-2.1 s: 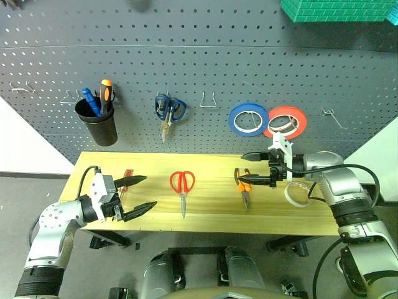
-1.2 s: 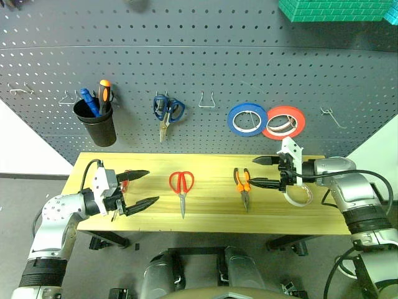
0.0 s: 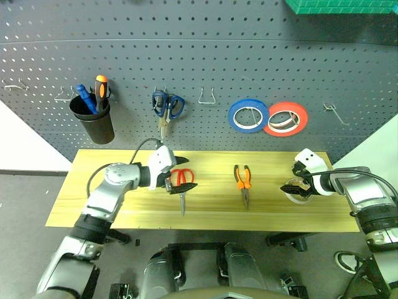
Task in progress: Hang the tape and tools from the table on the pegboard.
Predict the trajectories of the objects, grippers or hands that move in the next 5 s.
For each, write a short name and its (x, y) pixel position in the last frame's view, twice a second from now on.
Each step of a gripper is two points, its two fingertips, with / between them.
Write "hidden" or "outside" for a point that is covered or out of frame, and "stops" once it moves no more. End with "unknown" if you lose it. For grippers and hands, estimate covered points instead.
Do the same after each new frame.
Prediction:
white tape roll: (299, 191) (298, 186) (297, 180) (301, 174) (320, 149) (322, 117) (308, 100) (300, 96) (306, 103) (319, 103) (341, 100)
orange-handled pliers: (243, 184) (242, 180) (240, 176) (238, 174) (234, 173) (228, 173) (223, 173) (225, 174) (229, 176) (234, 174) (243, 171)
red-handled scissors: (182, 188) (180, 183) (177, 180) (176, 179) (172, 181) (165, 184) (161, 186) (164, 186) (168, 186) (172, 182) (178, 176)
red-handled screwdriver: hidden hidden (110, 185) (110, 185) hidden hidden hidden hidden (102, 200) (106, 193) (113, 182)
left gripper: (189, 160)/(198, 184) (198, 161)/(207, 183) (204, 159)/(211, 182) (204, 157)/(211, 183) (197, 152)/(205, 180) (192, 145)/(200, 173) (188, 141)/(197, 169) (184, 142)/(194, 170) (175, 151)/(186, 178) (163, 163)/(172, 189) (160, 166)/(169, 191)
right gripper: (292, 169)/(280, 188) (287, 169)/(280, 186) (283, 168)/(282, 183) (290, 172)/(289, 182) (310, 158)/(305, 161) (310, 128)/(305, 131) (298, 109)/(292, 114) (291, 106)/(280, 118) (291, 145)/(278, 159) (263, 151)/(250, 169) (244, 139)/(236, 162)

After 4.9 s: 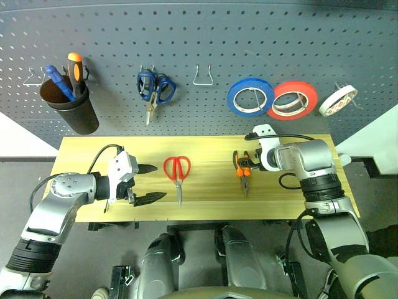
white tape roll: (338, 101) (350, 98) (350, 96) (351, 95) (352, 96) (343, 103) hidden (326, 116) (325, 119) stops
orange-handled pliers: (243, 171) (246, 169) (244, 168) (243, 167) (239, 160) (228, 124) (216, 73) (213, 49) (207, 53) (207, 63) (205, 75)
red-handled scissors: (178, 176) (180, 173) (179, 173) (179, 172) (178, 172) (178, 176) (179, 181) (179, 184) stops
red-handled screwdriver: (113, 183) (113, 177) (112, 177) (111, 176) (110, 177) (112, 181) (116, 185) (117, 188) stops
left gripper: (158, 168)/(167, 193) (173, 156)/(183, 180) (183, 154)/(192, 178) (183, 156)/(193, 180) (171, 158)/(181, 183) (155, 139)/(165, 168) (133, 112)/(148, 141) (120, 102)/(141, 128) (121, 108)/(142, 131) (126, 109)/(146, 131) (129, 115)/(148, 136)
right gripper: (244, 138)/(237, 162) (240, 141)/(234, 164) (235, 146)/(231, 166) (236, 158)/(236, 167) (235, 159)/(232, 164) (226, 129)/(222, 134) (212, 78)/(208, 83) (206, 53)/(202, 56) (202, 56)/(197, 59) (201, 64)/(196, 67) (205, 72)/(197, 80)

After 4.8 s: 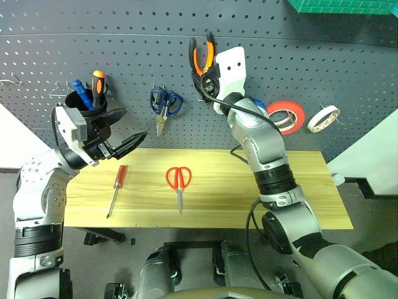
white tape roll: (323, 119) hidden hidden (331, 123) (345, 113) (359, 102) (363, 97) (360, 95) (362, 95) (364, 96) (363, 105)
orange-handled pliers: (204, 70) (207, 81) (210, 88) (216, 88) (220, 73) (225, 58) (224, 51) (220, 50) (220, 50) (223, 50) (228, 61)
red-handled scissors: (179, 186) (180, 186) (181, 186) (185, 186) (185, 178) (186, 171) (185, 168) (183, 168) (174, 169) (165, 166) (162, 157)
red-handled screwdriver: (118, 189) (119, 189) (119, 189) (124, 187) (123, 179) (122, 170) (120, 168) (118, 169) (117, 170) (117, 169) hidden
left gripper: (128, 110)/(148, 131) (129, 121)/(149, 140) (134, 139)/(156, 152) (146, 167)/(176, 171) (157, 171)/(183, 175) (168, 176)/(190, 178) (174, 177)/(190, 179) (178, 177)/(185, 178) (169, 179)/(175, 180) (159, 177)/(164, 178) (155, 169)/(160, 171)
right gripper: (197, 70)/(192, 73) (214, 74)/(202, 87) (223, 103)/(212, 124) (223, 157)/(223, 181) (230, 155)/(229, 178) (236, 153)/(236, 175) (240, 151)/(238, 173) (241, 148)/(239, 171) (238, 142)/(237, 166) (233, 138)/(234, 165) (229, 129)/(232, 158)

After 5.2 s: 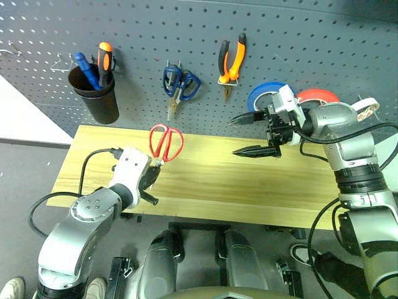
white tape roll: (362, 111) hidden hidden (341, 123) (341, 123) hidden hidden hidden (355, 117) (375, 107) (377, 101)
orange-handled pliers: (230, 68) (229, 82) (227, 84) (225, 85) (224, 85) (218, 86) (219, 86) (224, 85) (232, 75) (242, 54) (240, 47)
red-handled scissors: (162, 153) (170, 124) (170, 117) (176, 115) (175, 115) (174, 111) (174, 110) (177, 109) (181, 101) (181, 83) (178, 79)
red-handled screwdriver: hidden hidden (129, 181) hidden hidden hidden hidden hidden (131, 175) (129, 165) (126, 165)
left gripper: (155, 166)/(160, 168) (162, 140)/(167, 142) (163, 131)/(167, 133) (169, 128)/(172, 130) (168, 127)/(172, 130) (163, 124)/(176, 126) (131, 137)/(163, 142) (109, 157)/(141, 161) (99, 167)/(130, 170) (109, 160)/(136, 162) (118, 160)/(137, 162)
right gripper: (229, 123)/(232, 153) (234, 105)/(235, 138) (240, 96)/(239, 128) (243, 93)/(241, 125) (246, 97)/(244, 128) (245, 99)/(242, 131) (232, 118)/(231, 148) (212, 132)/(208, 157) (203, 144)/(197, 166) (216, 145)/(209, 166) (223, 145)/(215, 165)

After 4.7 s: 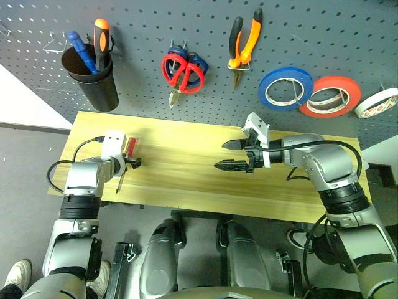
white tape roll: (378, 103) (376, 99) (374, 96) (373, 98) (367, 111) hidden hidden hidden (331, 125) (331, 125) hidden
orange-handled pliers: (243, 49) (238, 47) (233, 45) (233, 47) (237, 63) (233, 74) (226, 83) (222, 87) stops
red-handled scissors: (180, 79) (176, 79) (171, 78) (171, 78) (181, 89) (181, 98) (178, 106) (177, 109) stops
red-handled screwdriver: (127, 163) (126, 166) (123, 169) (118, 180) (114, 153) (106, 99) (97, 41) (97, 31) (98, 62) (102, 101) (118, 98)
left gripper: (114, 160)/(140, 162) (121, 160)/(134, 162) (123, 162)/(130, 163) (120, 170)/(126, 172) (118, 143)/(124, 145) (111, 89)/(117, 91) (103, 30)/(109, 33) (101, 19)/(108, 21) (90, 41)/(108, 42) (73, 64)/(110, 67) (90, 119)/(116, 138)
right gripper: (221, 146)/(213, 165) (224, 144)/(216, 164) (224, 140)/(217, 162) (214, 135)/(214, 163) (216, 116)/(218, 148) (220, 92)/(221, 125) (224, 66)/(223, 101) (225, 58)/(223, 94) (226, 58)/(222, 93) (227, 68)/(224, 102) (227, 100)/(228, 129)

